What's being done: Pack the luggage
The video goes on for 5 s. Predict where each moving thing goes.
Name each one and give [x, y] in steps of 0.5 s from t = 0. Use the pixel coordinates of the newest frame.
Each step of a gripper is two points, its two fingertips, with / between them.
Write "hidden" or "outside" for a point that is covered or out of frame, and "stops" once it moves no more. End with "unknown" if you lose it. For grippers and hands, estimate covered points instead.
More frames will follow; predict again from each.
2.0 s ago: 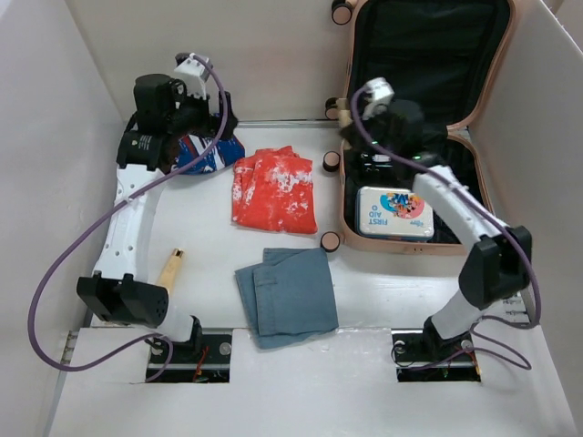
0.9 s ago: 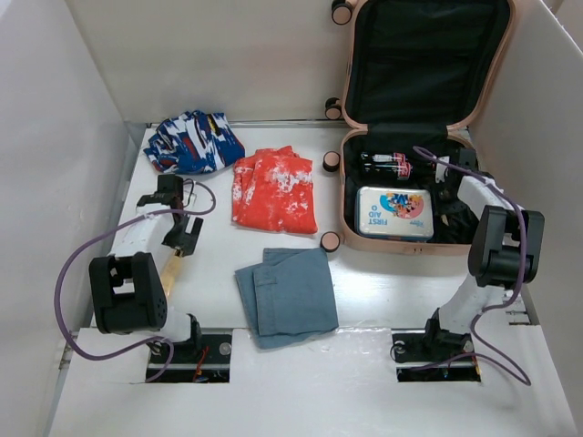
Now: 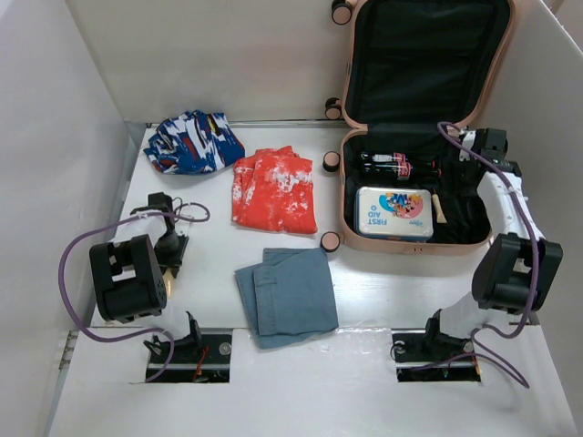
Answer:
large beige tube with gold cap: [168, 275] [181, 171] [239, 123] [250, 125] [273, 135] [408, 133] [463, 197] [453, 210] [450, 210] stops
robot's left gripper: [168, 274]/[174, 275] [185, 168]/[189, 169] [245, 122]/[247, 124] [258, 125]/[259, 127] [258, 122]/[271, 137] [194, 116]/[231, 126] [195, 187]/[227, 193] [196, 190]/[229, 196] [188, 188]/[221, 194] [180, 180]/[215, 186] [182, 181]/[217, 188]
robot's right gripper: [452, 193]/[477, 191] [393, 139]/[425, 120] [255, 150]/[265, 118] [248, 145]/[252, 123] [258, 147]/[259, 143] [438, 135]/[443, 134] [463, 213]/[467, 213] [450, 201]/[483, 197] [410, 160]/[450, 148] [322, 262]/[345, 244] [314, 289]/[339, 282]

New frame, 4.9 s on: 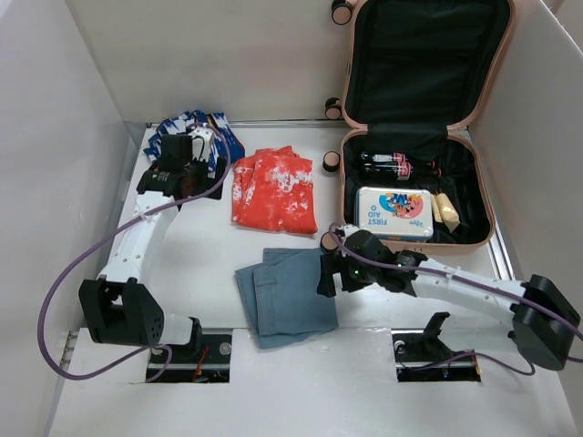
folded gray-blue garment: [288, 297] [286, 298] [269, 306] [314, 209] [381, 185] [391, 170] stops
robot's left gripper: [183, 182]/[218, 189] [178, 180]/[215, 186] [178, 179]/[214, 186] [171, 180]/[208, 186] [171, 181]/[208, 188] [174, 185]/[209, 191] [175, 173]/[210, 180] [185, 180]/[217, 186] [164, 178]/[199, 179] [150, 182]/[187, 182] [150, 181]/[188, 181]
robot's right gripper: [318, 291]/[343, 283] [304, 287]/[320, 283] [298, 290]/[299, 290] [318, 191]/[319, 190] [418, 173]/[419, 173] [419, 161]/[420, 161] [413, 169]/[427, 169] [400, 124]/[434, 117] [290, 171]/[315, 161] [287, 196]/[313, 194] [277, 194]/[292, 194]

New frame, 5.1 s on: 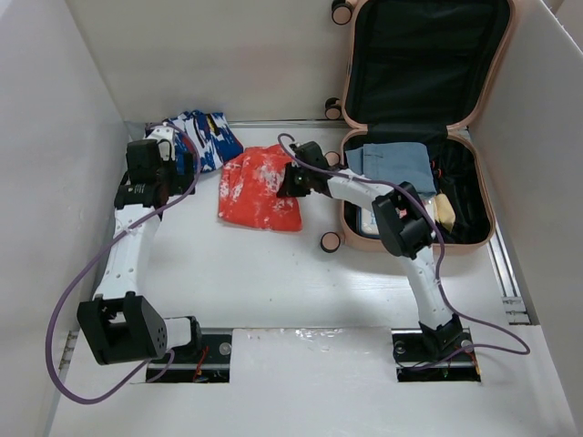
folded red and white garment: [260, 188] [263, 192] [282, 170] [322, 150] [385, 176] [398, 179] stops
folded blue patterned garment: [194, 143] [194, 143] [194, 143] [194, 143] [194, 143] [194, 143] [194, 143] [193, 143] [192, 143] [189, 141] [224, 138]
robot's left gripper: [150, 181]/[187, 181] [139, 182]/[177, 181] [136, 182]/[175, 180] [140, 181]/[177, 180] [149, 167]/[184, 166] [151, 166]/[186, 166] [150, 168]/[186, 171] [164, 162]/[194, 180] [189, 150]/[205, 174] [202, 161]/[205, 164] [223, 143]/[227, 145]
robot's right gripper: [280, 197]/[281, 197] [280, 197]/[284, 196] [278, 175]/[281, 174] [347, 132]/[351, 131] [418, 191]/[420, 192] [414, 180]/[422, 179] [433, 156]/[464, 148] [393, 169]/[396, 169] [390, 157]/[401, 154] [387, 153]/[398, 149] [396, 149]/[409, 144]

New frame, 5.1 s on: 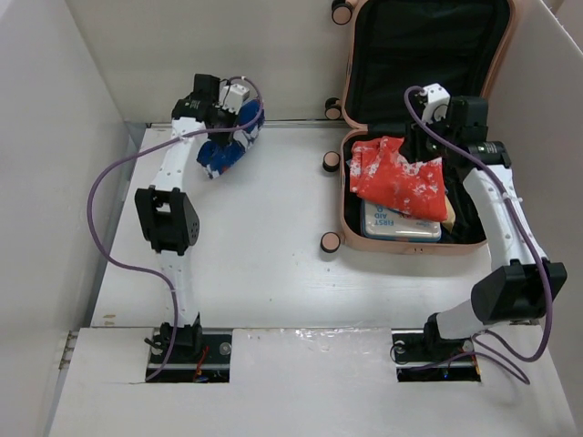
folded blue patterned garment: [230, 137] [265, 153] [283, 170] [276, 172] [273, 172] [268, 170] [305, 157] [358, 138] [411, 156] [422, 174] [422, 177]
robot's left gripper: [228, 140]/[232, 142] [261, 133]/[265, 136] [269, 147]/[272, 152] [266, 150]/[268, 155] [266, 150]/[268, 155] [263, 150]/[266, 155] [250, 128]/[270, 152] [229, 97]/[263, 121] [230, 101]/[263, 125] [231, 103]/[265, 127] [234, 104]/[267, 128]
robot's right gripper: [400, 150]/[413, 145] [352, 177]/[373, 150] [321, 170]/[334, 132] [315, 174]/[323, 135] [298, 201]/[302, 167] [281, 179]/[291, 159] [287, 169]/[290, 165] [360, 138]/[362, 139] [430, 166]/[430, 169] [446, 176]/[446, 197] [467, 189]/[475, 217]

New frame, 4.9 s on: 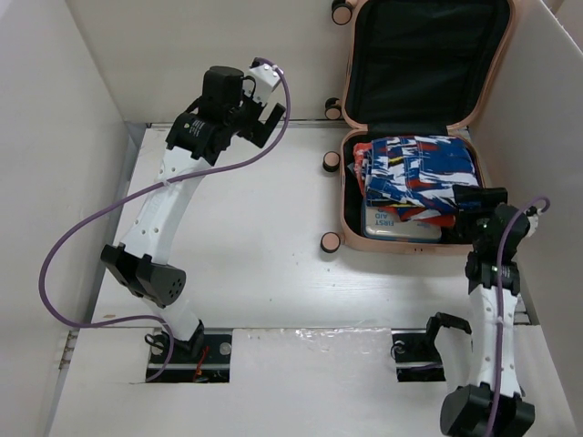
folded red and white garment: [404, 181] [406, 181] [407, 181] [408, 181] [408, 182] [398, 182] [375, 179] [343, 176] stops
folded blue patterned garment: [422, 176] [423, 178] [423, 178] [422, 179] [419, 181] [408, 181] [384, 176] [351, 170] stops
pink hard-shell suitcase: [421, 126] [421, 126] [421, 126] [421, 126] [420, 126] [412, 126] [389, 123] [349, 120] stops
first aid tin: [401, 215] [401, 215] [401, 215] [401, 215] [399, 215] [390, 214] [366, 209] [334, 205] stops
robot's left gripper: [233, 104]/[267, 127] [246, 119]/[277, 141] [286, 153]/[312, 172] [333, 167]/[357, 180] [343, 183]/[355, 189] [340, 182]/[343, 183] [310, 177]/[313, 178] [280, 175]/[285, 176] [271, 177]/[286, 181] [269, 168]/[283, 173] [263, 155]/[290, 167]
robot's right gripper: [456, 185]/[459, 213] [439, 141]/[468, 155] [394, 158]/[424, 158] [470, 140]/[504, 146] [465, 173]/[496, 179] [476, 183]/[477, 183] [442, 173]/[442, 173] [397, 158]/[418, 155] [428, 40]/[460, 31] [419, 42]/[422, 41] [420, 45]/[421, 45]

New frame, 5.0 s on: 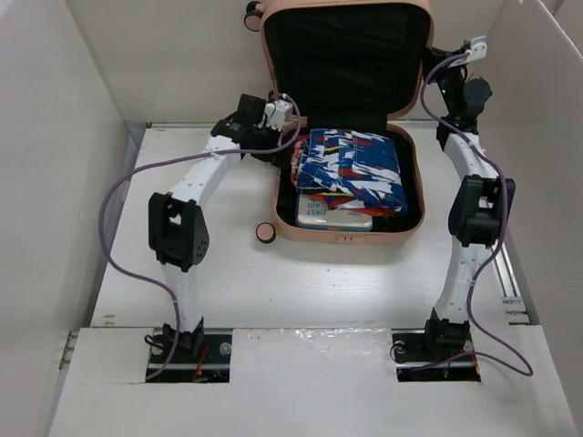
pink hard-shell suitcase: [345, 120] [349, 144] [346, 171] [346, 171] [345, 168] [337, 164] [332, 163] [332, 163] [334, 163] [331, 160] [327, 159]
robot's left gripper: [262, 152]/[289, 163] [202, 124]/[232, 138] [194, 139]/[220, 152] [261, 177]/[267, 208] [269, 194]/[274, 214] [291, 210]/[294, 234] [378, 207]/[377, 246] [241, 160]/[269, 184] [252, 189]/[267, 198] [264, 197]/[280, 211] [327, 246]/[330, 256]
robot's right gripper: [420, 46]/[422, 46] [421, 93]/[441, 83] [468, 189]/[491, 208] [425, 185]/[458, 191] [411, 234]/[441, 241] [412, 200]/[438, 210] [413, 140]/[441, 141] [383, 148]/[419, 144] [356, 222]/[389, 220] [375, 197]/[387, 197] [394, 177]/[404, 172]

